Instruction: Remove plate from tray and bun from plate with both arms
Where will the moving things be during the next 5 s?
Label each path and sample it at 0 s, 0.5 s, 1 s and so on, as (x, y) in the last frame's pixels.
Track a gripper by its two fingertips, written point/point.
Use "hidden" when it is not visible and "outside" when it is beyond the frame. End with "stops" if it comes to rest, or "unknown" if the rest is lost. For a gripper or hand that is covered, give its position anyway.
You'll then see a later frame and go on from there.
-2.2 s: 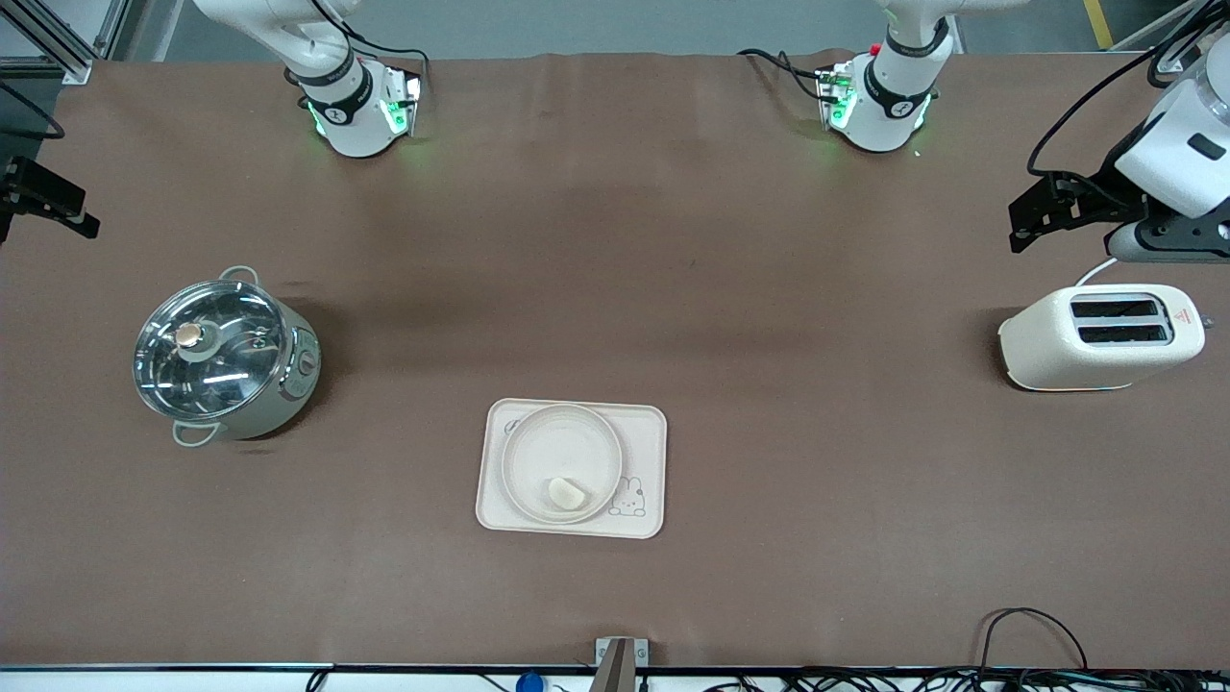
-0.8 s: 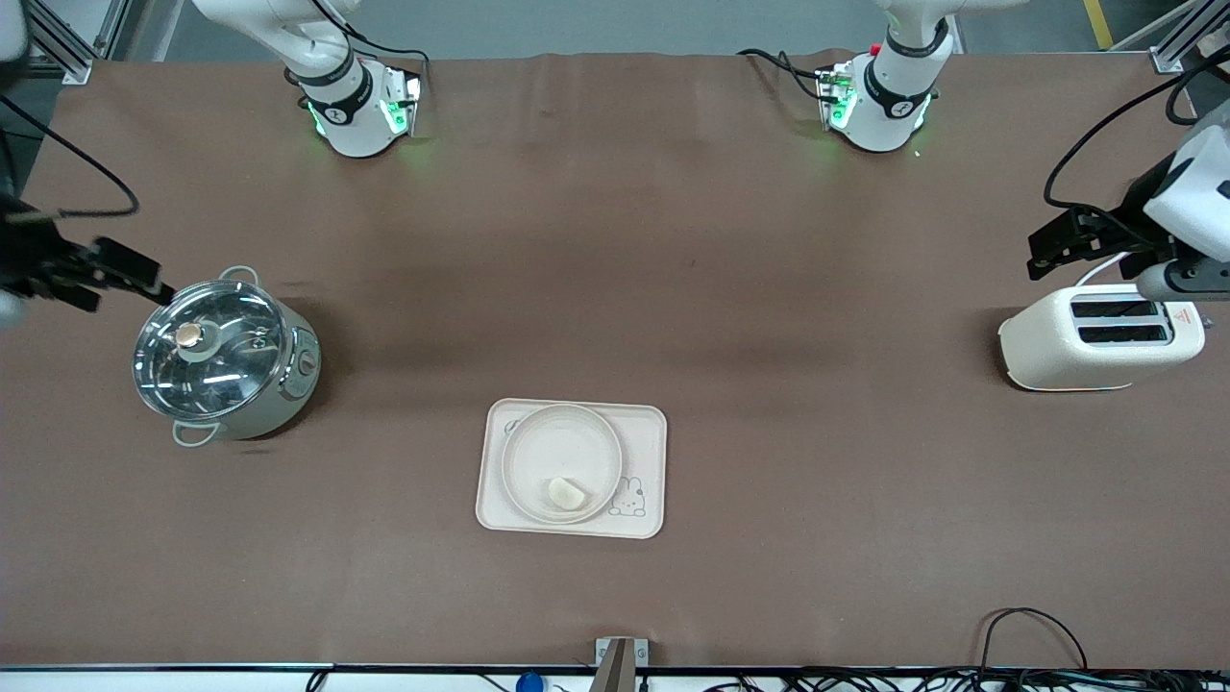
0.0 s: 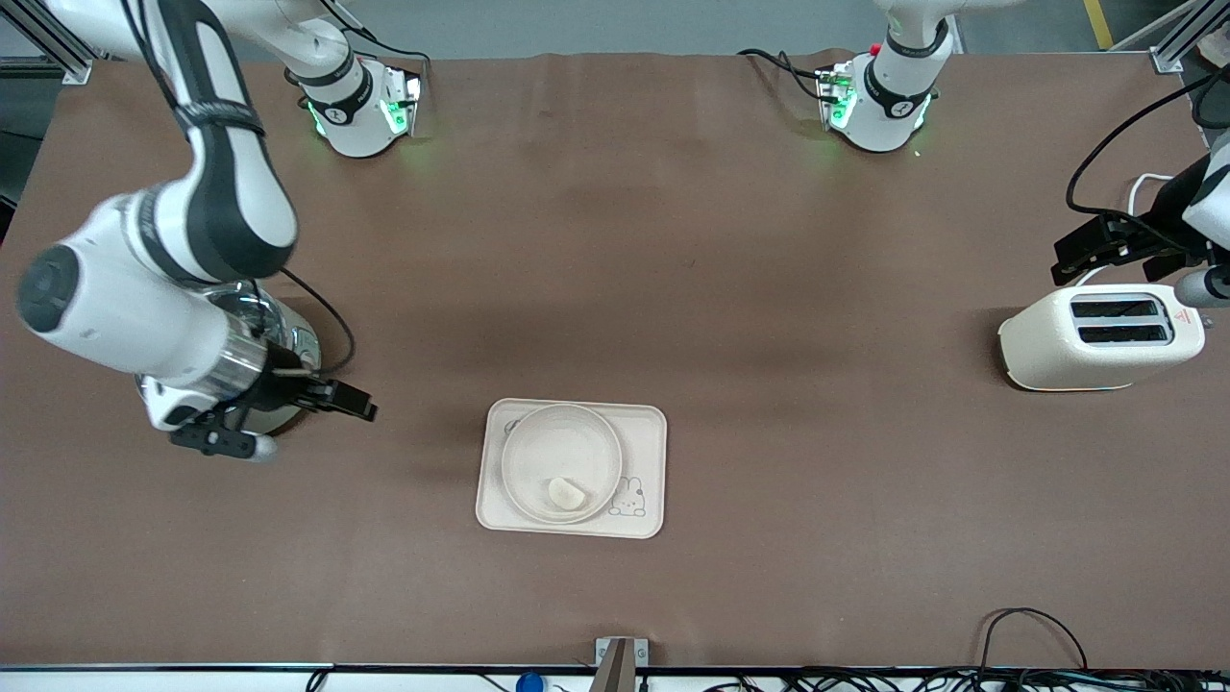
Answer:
round cream plate: (561, 463) (561, 463) (561, 463) (562, 463) (569, 463) (579, 468) (589, 424) (583, 361) (567, 315) (580, 324) (583, 334)
small white bun: (565, 494) (565, 494) (565, 494) (566, 494) (574, 491) (592, 490) (606, 442) (600, 377) (584, 330) (597, 339) (600, 351)
robot's left gripper: (1058, 279)/(1143, 275) (1049, 284)/(1133, 280) (1055, 283)/(1139, 279) (1059, 281)/(1144, 277) (1074, 283)/(1158, 277) (1071, 284)/(1156, 278) (1074, 281)/(1159, 275) (1073, 280)/(1157, 274) (1045, 314)/(1124, 309) (1004, 331)/(1081, 330) (902, 365)/(970, 367)
robot's right gripper: (320, 407)/(372, 416) (426, 438)/(469, 453) (474, 428)/(515, 443) (497, 430)/(530, 441) (517, 441)/(522, 443) (523, 447)/(524, 448) (544, 426)/(546, 427) (524, 330)/(526, 330) (522, 306)/(523, 306) (530, 313)/(532, 314) (535, 323)/(536, 323)

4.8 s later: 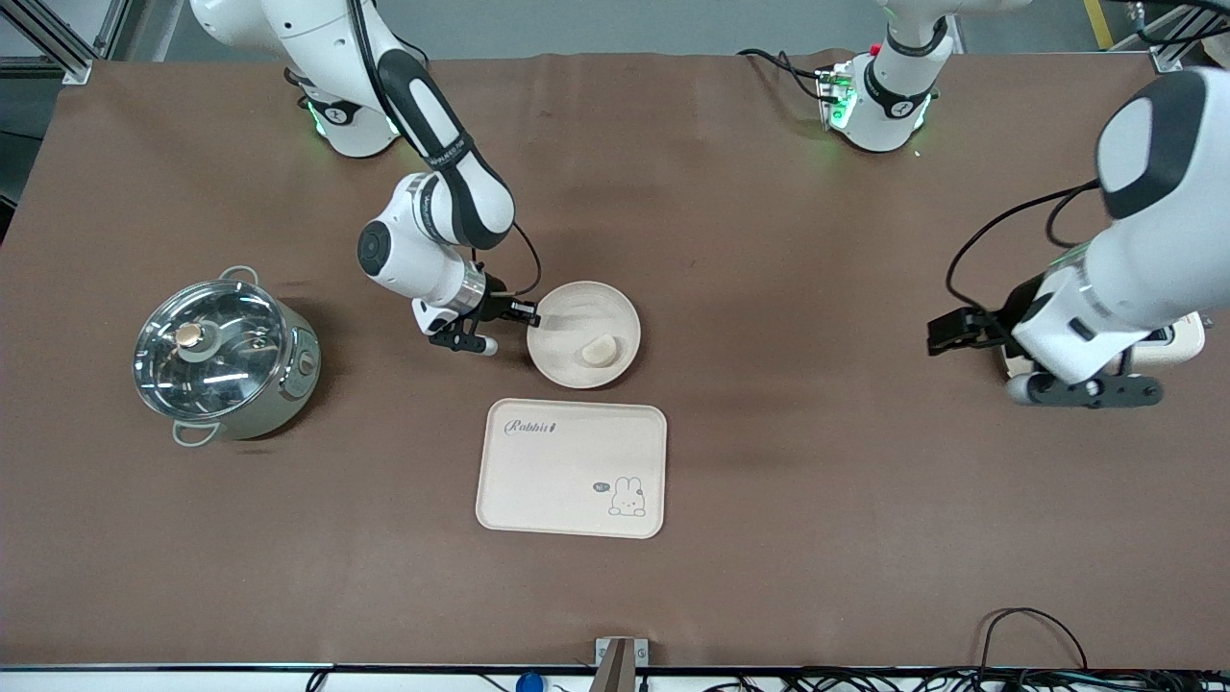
robot's left gripper: (935, 348)/(1006, 350) (847, 377)/(913, 374) (790, 383)/(851, 370) (714, 380)/(769, 356) (639, 373)/(684, 341) (591, 367)/(628, 335) (588, 361)/(620, 330) (590, 360)/(617, 334) (590, 356)/(608, 339) (589, 357)/(607, 338) (677, 429)/(695, 406)
robot's right gripper: (535, 321)/(536, 321) (536, 324)/(537, 324) (529, 324)/(540, 324) (519, 321)/(551, 323) (492, 326)/(527, 331) (429, 325)/(469, 323) (295, 293)/(353, 296) (125, 285)/(197, 295) (55, 279)/(134, 283) (11, 274)/(95, 279) (4, 261)/(91, 264)

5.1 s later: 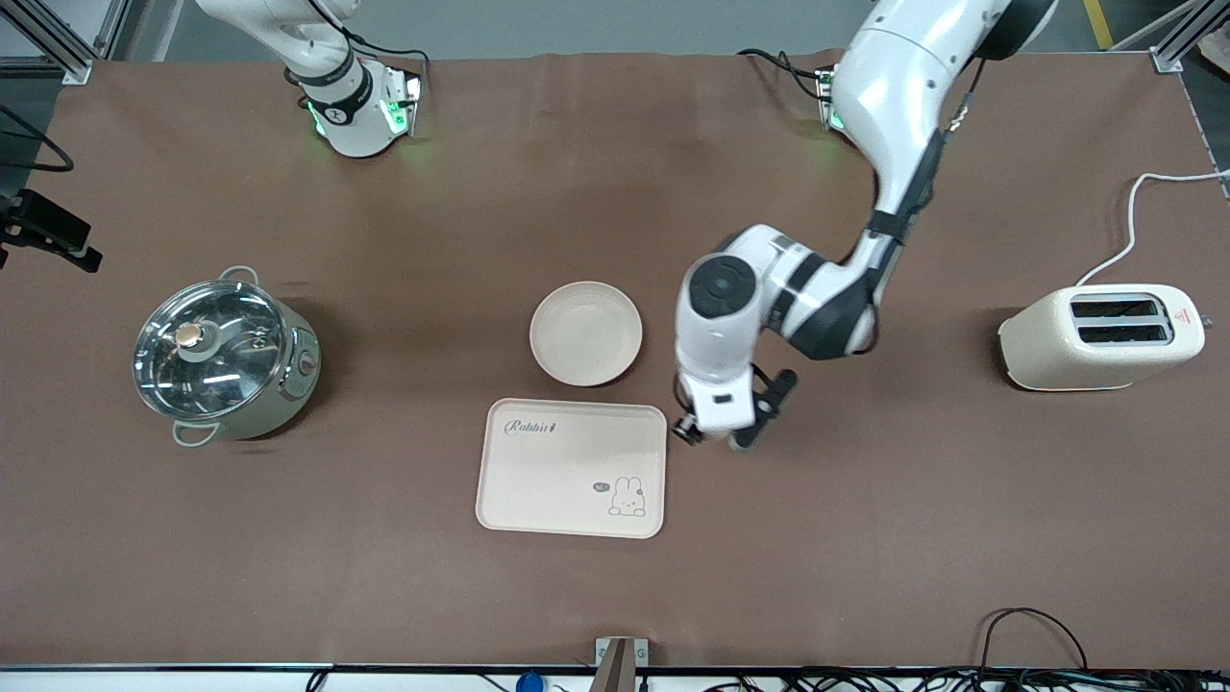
robot's left gripper: (695, 438)/(713, 414) (838, 466)/(855, 441) (882, 460)/(902, 432) (870, 477)/(900, 435) (908, 501)/(944, 457) (1005, 465)/(1067, 435) (1030, 372)/(1103, 345) (1084, 267)/(1170, 258) (1083, 226)/(1170, 222) (1075, 218)/(1160, 215) (1041, 181)/(1125, 180)
robot's right gripper: (7, 262)/(95, 265) (10, 256)/(99, 258) outside/(90, 245) (5, 247)/(95, 248) (4, 247)/(93, 248) outside/(86, 249) outside/(68, 247) outside/(74, 247) outside/(76, 247) outside/(71, 244) outside/(62, 244)

